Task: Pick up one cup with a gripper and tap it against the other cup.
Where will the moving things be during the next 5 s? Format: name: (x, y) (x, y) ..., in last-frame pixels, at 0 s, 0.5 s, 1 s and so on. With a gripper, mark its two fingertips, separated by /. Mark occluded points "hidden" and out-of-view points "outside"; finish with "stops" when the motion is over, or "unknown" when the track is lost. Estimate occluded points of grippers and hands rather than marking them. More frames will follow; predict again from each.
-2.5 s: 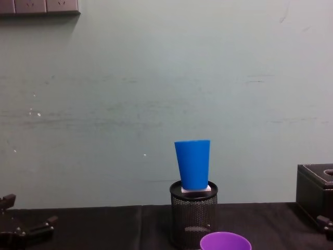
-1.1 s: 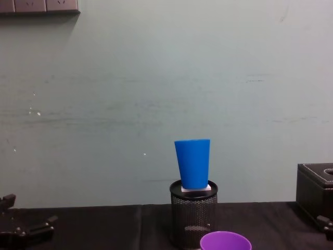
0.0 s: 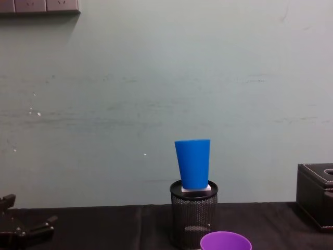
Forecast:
purple cup: (224, 249) (224, 249) (224, 249) (224, 249) (224, 249) (224, 249) (224, 248) (224, 244) (224, 241) (223, 222) (220, 195)
robot's right gripper: (327, 198)/outside outside outside outside outside/(238, 243) outside/(235, 238) outside/(233, 239) outside/(230, 240) (202, 249)/(228, 233) (200, 197)/(226, 185) (195, 160)/(221, 150)

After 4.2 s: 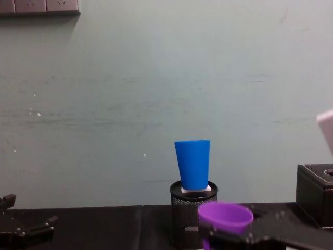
purple cup: (224, 239) (221, 211) (219, 184) (218, 173) stops
robot's right gripper: (201, 233)/(227, 216) (199, 176)/(226, 166) (193, 158)/(220, 147) stops

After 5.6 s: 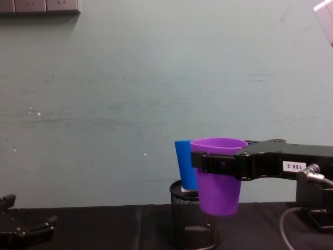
purple cup: (219, 174) (219, 174) (219, 174) (219, 174) (219, 174) (219, 174) (217, 175) (206, 169) (200, 160) (201, 155) (201, 149)
robot's right gripper: (193, 160)/(220, 149) (193, 160)/(220, 149) (193, 160)/(220, 149) (193, 160)/(220, 149) (193, 160)/(220, 149) (193, 160)/(220, 149) (192, 160)/(219, 150) (183, 154)/(210, 147) (179, 146)/(205, 140) (185, 139)/(211, 133) (184, 136)/(210, 130)

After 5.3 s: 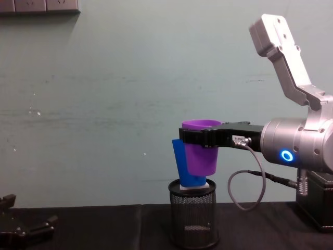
purple cup: (202, 146) (200, 142) (199, 139) stops
blue cup: (191, 161) (189, 159) (186, 157) (180, 160) stops
robot's right gripper: (182, 134)/(208, 128) (181, 129)/(207, 124) (180, 126)/(206, 121) stops

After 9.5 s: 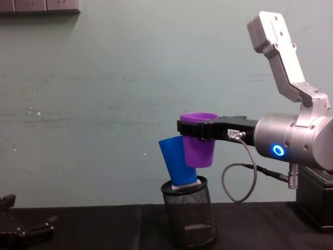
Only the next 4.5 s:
purple cup: (199, 139) (202, 152) (214, 160) (212, 167) (210, 174) (212, 190) (220, 222) (221, 247) (222, 248) (223, 249)
blue cup: (180, 160) (184, 161) (193, 164) stops
robot's right gripper: (180, 126)/(206, 121) (183, 139)/(208, 133) (194, 147)/(220, 141) (192, 157)/(218, 150) (189, 158)/(216, 151) (189, 176)/(216, 167) (197, 212)/(225, 197) (197, 242)/(225, 224) outside/(226, 234) outside/(228, 239)

